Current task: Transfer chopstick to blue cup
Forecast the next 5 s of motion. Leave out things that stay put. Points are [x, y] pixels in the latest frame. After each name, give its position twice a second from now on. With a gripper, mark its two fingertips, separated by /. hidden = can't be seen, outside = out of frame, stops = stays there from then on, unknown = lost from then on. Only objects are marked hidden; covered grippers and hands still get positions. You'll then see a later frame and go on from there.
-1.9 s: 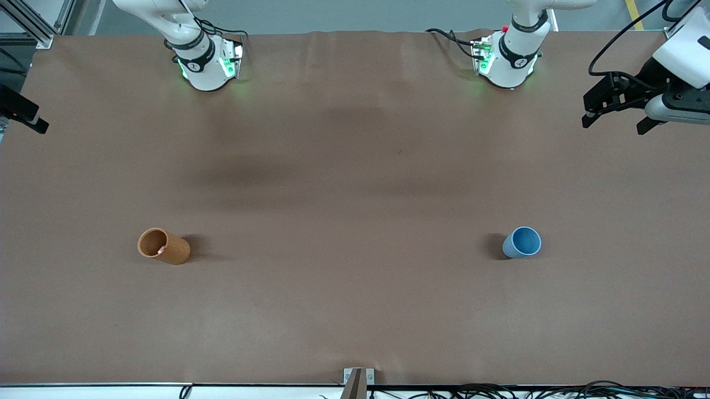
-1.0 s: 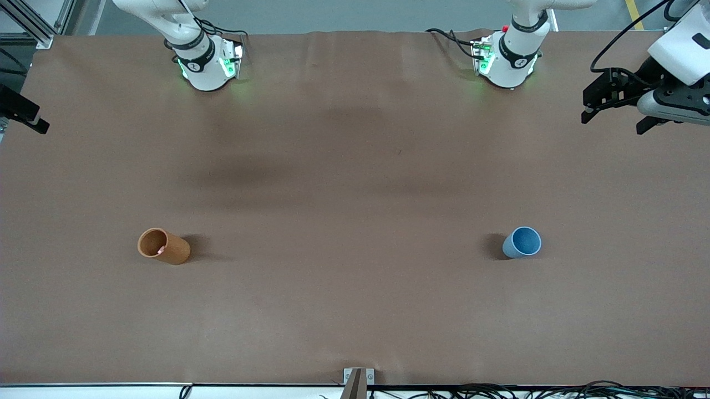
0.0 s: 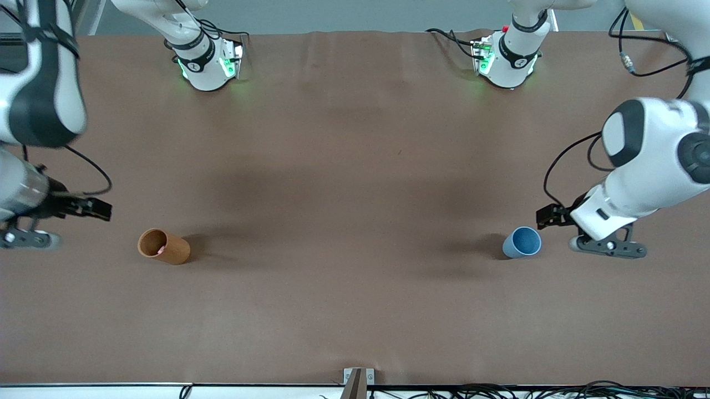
blue cup: [521, 243] [521, 243] [521, 243] [519, 244] [486, 237] [420, 221] [375, 210] stops
pink chopstick: [162, 249] [162, 249] hidden hidden hidden hidden [145, 226] [110, 206] [75, 185] [87, 188] [160, 190]
robot's left gripper: [540, 226]/[577, 232] [527, 237]/[560, 241] [521, 241]/[545, 244] [533, 246]/[535, 246] [504, 238]/[506, 238] [421, 208]/[422, 208] [384, 207]/[385, 206] [382, 211]/[389, 209] [418, 223]/[451, 218] [523, 214]/[565, 218] [583, 158]/[633, 165]
robot's right gripper: [65, 214]/[106, 216] [127, 230]/[159, 239] [143, 247]/[162, 253] [145, 253]/[161, 258] [149, 255]/[154, 256] [144, 251]/[148, 252] [108, 209]/[113, 211] [23, 160]/[28, 161] [17, 163]/[22, 164] [19, 174]/[24, 174] [121, 179]/[125, 179]

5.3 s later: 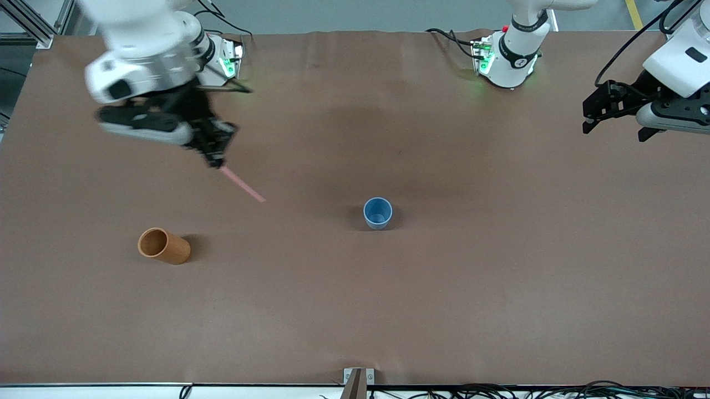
pink chopstick: [242, 183] [333, 185] [376, 189] [377, 192] [379, 199] [371, 207] [364, 217] stops
robot's right gripper: [210, 166]/[215, 167] [328, 160]/[332, 161] [369, 175]/[373, 175] [373, 177]/[377, 178] [377, 186]/[381, 186] [365, 191]/[378, 192] [338, 183]/[377, 187] [218, 163]/[260, 175] [97, 136]/[138, 149] [17, 112]/[62, 121] outside/[16, 107]

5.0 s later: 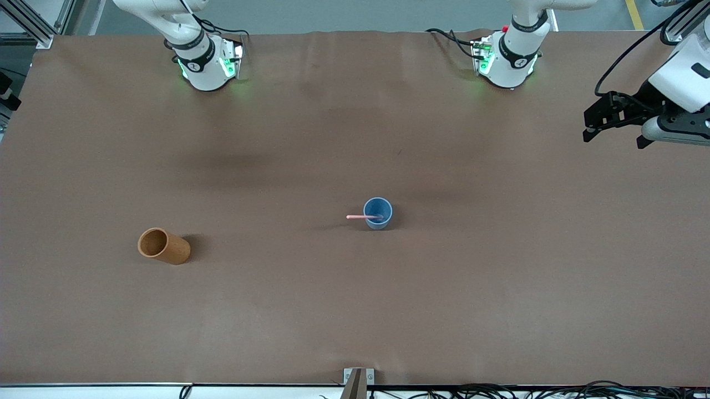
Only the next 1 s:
robot's right gripper: outside/[17, 107] outside/[41, 116] outside/[32, 135]

